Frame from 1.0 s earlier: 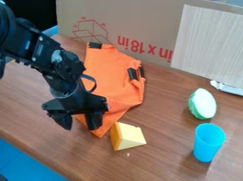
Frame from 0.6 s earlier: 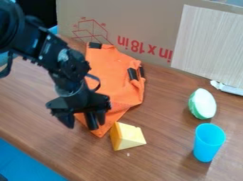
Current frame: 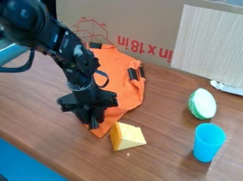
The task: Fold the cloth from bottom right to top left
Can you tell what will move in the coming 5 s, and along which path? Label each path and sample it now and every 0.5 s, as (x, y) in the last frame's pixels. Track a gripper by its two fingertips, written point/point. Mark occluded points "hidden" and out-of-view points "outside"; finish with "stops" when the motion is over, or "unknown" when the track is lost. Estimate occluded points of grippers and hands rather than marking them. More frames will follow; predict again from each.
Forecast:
orange cloth: (109, 87) (112, 80) (112, 73) (112, 67) (107, 64) (101, 61) (96, 58) (95, 57) (95, 57) (94, 54) (93, 47)
black robot gripper: (87, 124)/(100, 122) (97, 90)/(104, 89) (100, 69)/(106, 68) (103, 47)/(108, 46) (97, 43)/(102, 41) (88, 44)/(95, 41) (77, 41)/(93, 34) (73, 40)/(92, 32) (73, 36)/(95, 30) (72, 30)/(95, 26) (74, 15)/(98, 12)

